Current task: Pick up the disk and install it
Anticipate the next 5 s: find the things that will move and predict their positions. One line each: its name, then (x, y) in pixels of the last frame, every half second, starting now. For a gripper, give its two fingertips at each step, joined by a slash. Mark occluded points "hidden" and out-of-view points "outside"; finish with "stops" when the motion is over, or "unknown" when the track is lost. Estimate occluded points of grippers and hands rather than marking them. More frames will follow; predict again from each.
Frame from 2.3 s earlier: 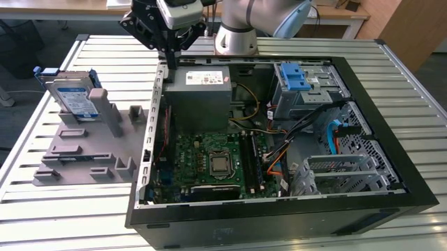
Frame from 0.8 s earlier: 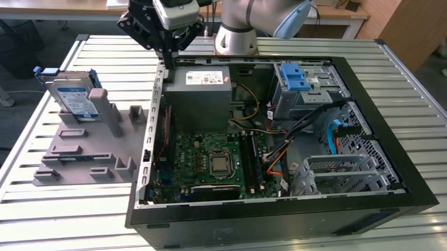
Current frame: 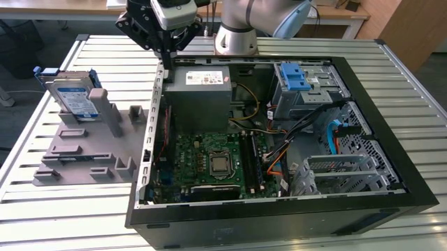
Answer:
gripper: (171, 68)/(170, 68) (170, 68)/(170, 68) (169, 68)/(169, 68) (169, 68)/(168, 68) (168, 68)/(168, 68) (168, 68)/(167, 68) (167, 68)/(166, 68) (165, 68)/(165, 68) (165, 68)/(164, 68) (152, 70)/(151, 70) (151, 70)/(151, 70)

